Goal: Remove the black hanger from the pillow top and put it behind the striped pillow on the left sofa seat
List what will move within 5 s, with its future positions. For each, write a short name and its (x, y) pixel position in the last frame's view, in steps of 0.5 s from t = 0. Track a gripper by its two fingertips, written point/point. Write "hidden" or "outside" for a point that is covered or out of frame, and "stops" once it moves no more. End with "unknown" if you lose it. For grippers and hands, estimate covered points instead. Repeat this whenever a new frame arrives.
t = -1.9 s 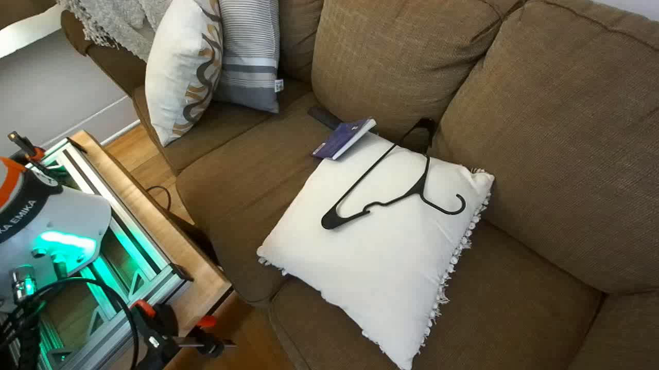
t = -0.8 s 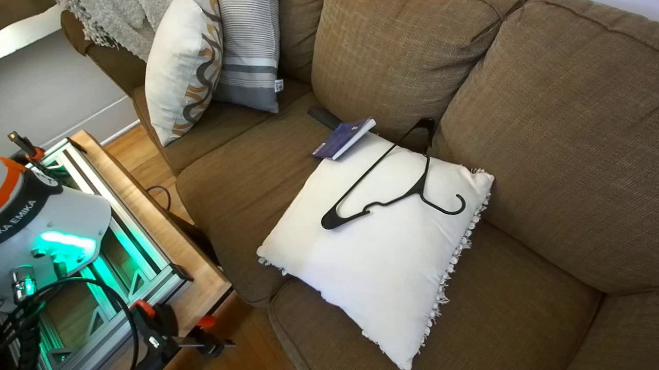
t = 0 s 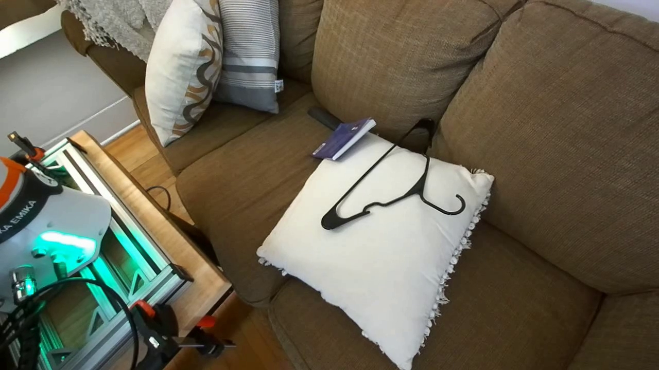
gripper: outside (243, 59)/(212, 49) (310, 146)/(279, 125) (330, 140)/(302, 115) (391, 164)/(363, 136) (421, 171)/(390, 148) (455, 153)/(417, 139) (439, 167)/(402, 153) (428, 167)/(392, 157) (434, 192)/(398, 182) (433, 192)/(414, 187)

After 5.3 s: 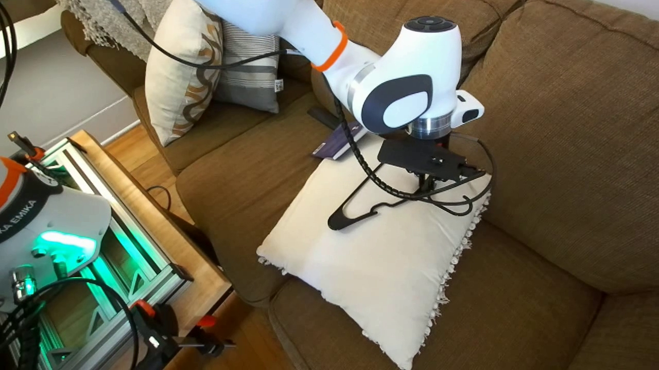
black plastic hanger: (401, 179) (413, 174) (418, 127) (396, 91) (362, 75) (327, 59) (316, 49) (311, 41) (305, 32) (301, 22) (302, 20)
gripper: (432, 189)/(423, 186) (442, 181)/(432, 179) (461, 126)/(448, 130) (404, 46)/(396, 56) (345, 40)/(338, 50) (345, 38)/(338, 48) (339, 39)/(333, 49) (322, 17)/(319, 27) (326, 13)/(322, 24) (312, 6)/(311, 16) (314, 11)/(314, 20)

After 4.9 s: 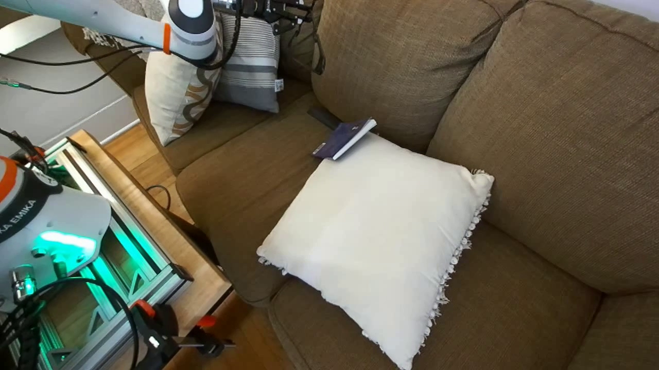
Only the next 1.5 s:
black plastic hanger: (302, 17) (304, 25) (306, 41) (289, 39)
gripper: (310, 12)/(310, 20) (311, 25)/(311, 32) (316, 42)/(315, 49) (294, 33)/(294, 44)

